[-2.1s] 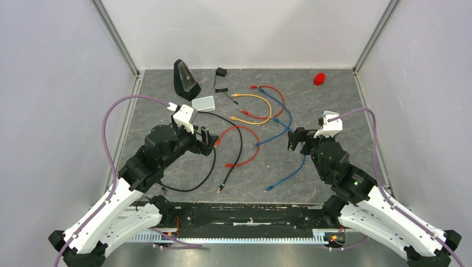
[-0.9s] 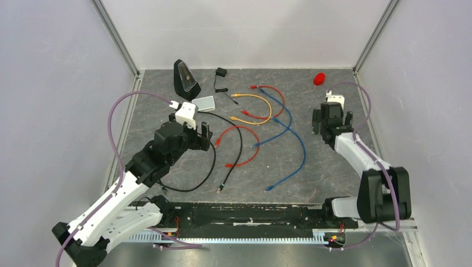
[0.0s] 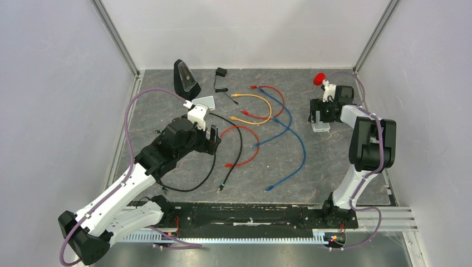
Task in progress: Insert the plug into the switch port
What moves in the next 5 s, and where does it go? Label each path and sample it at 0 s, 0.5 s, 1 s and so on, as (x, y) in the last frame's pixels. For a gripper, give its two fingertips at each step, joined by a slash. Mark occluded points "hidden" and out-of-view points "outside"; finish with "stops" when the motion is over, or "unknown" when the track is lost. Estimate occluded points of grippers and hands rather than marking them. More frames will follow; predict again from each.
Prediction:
short blue network cable: (285, 119) (285, 119) (285, 119) (285, 119) (281, 120) (277, 123) stops
robot's left gripper: (203, 132)/(220, 139) (205, 133)/(221, 140) (192, 127)/(211, 132) (191, 126)/(210, 131) (192, 126)/(211, 131) (202, 128)/(218, 133) (194, 130)/(212, 132) (197, 135)/(214, 138) (197, 136)/(215, 139) (200, 138)/(216, 141) (207, 140)/(222, 143)
robot's right gripper: (309, 120)/(326, 119) (301, 113)/(320, 107) (274, 145)/(278, 130) (268, 148)/(268, 136) (264, 134)/(264, 134) (262, 117)/(262, 117) (263, 134)/(267, 124) (279, 131)/(289, 123) (288, 132)/(295, 126) (295, 142)/(302, 139) (311, 150)/(312, 150)

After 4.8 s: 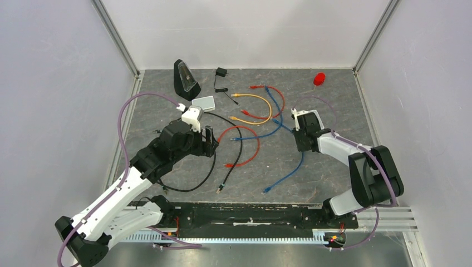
long blue network cable: (299, 156) (316, 146) (294, 160) (283, 164) (275, 167) (272, 170) (253, 178) (243, 181) stops
robot's left gripper: (201, 138)/(218, 142) (216, 135)/(230, 137) (241, 127)/(251, 125) (266, 129)/(276, 129) (277, 133)/(280, 133) (281, 137)/(281, 137) (271, 156)/(271, 156) (267, 160)/(267, 160) (265, 157)/(266, 159) (269, 145)/(274, 154) (275, 145)/(278, 152)
robot's right gripper: (302, 147)/(303, 147) (324, 138)/(325, 138) (298, 153)/(298, 153) (283, 157)/(283, 157) (281, 156)/(281, 156) (274, 153)/(282, 153) (276, 123)/(288, 117) (272, 133)/(277, 127) (274, 135)/(274, 135) (281, 136)/(281, 136) (284, 135)/(284, 135)

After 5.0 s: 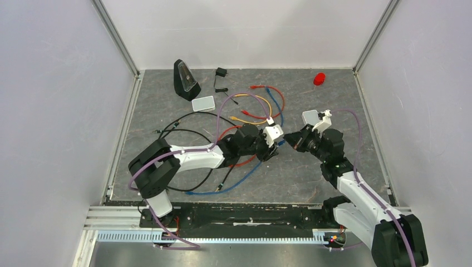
long blue network cable: (243, 180) (243, 179) (243, 179) (237, 181) (234, 183) (234, 184) (233, 189) (233, 195) (239, 200) (241, 198) (242, 198)
small white network switch: (313, 121) (313, 121) (313, 121) (313, 121) (313, 121) (313, 122) (306, 134) (297, 152) (297, 154) stops
robot's left gripper: (275, 145)/(278, 152) (281, 145)/(282, 147) (281, 146)/(281, 147) (271, 146)/(272, 147) (267, 147)/(268, 148) (267, 151)/(268, 151) (264, 157)/(265, 157) (271, 166)/(272, 167) (283, 169)/(284, 170) stops
robot's right gripper: (284, 135)/(284, 135) (284, 137)/(284, 137) (284, 137)/(285, 137) (300, 114)/(316, 113) (315, 108)/(327, 109) (307, 113)/(317, 113) (300, 127)/(308, 125) (289, 143)/(300, 140) (297, 148)/(306, 148) (295, 150)/(300, 149) (294, 150)/(299, 150)

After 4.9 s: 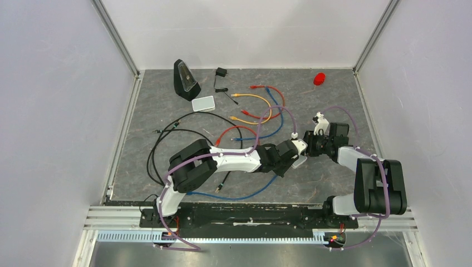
robot's left gripper: (284, 169)/(285, 170) (284, 169)/(284, 170) (283, 170)/(284, 171) (282, 171)/(283, 172) (282, 175)/(283, 175) (281, 173)/(282, 173) (280, 172)/(281, 172) (280, 172)/(281, 173) (275, 172)/(278, 175) (270, 171)/(276, 176) (273, 173)/(276, 175)

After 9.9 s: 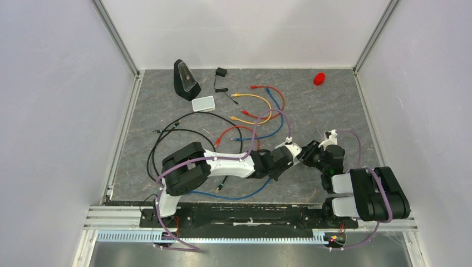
small white network switch: (291, 157) (291, 158) (291, 158) (291, 159) (291, 160) (290, 157) (287, 155) (283, 153) stops
robot's right gripper: (291, 151)/(294, 152) (292, 152)/(296, 154) (290, 152)/(297, 153) (291, 154)/(296, 154) (293, 156)/(297, 157) (292, 148)/(295, 149) (288, 153)/(291, 155) (287, 155)/(296, 157) (281, 146)/(289, 145) (284, 150)/(286, 150) (285, 151)/(288, 151)

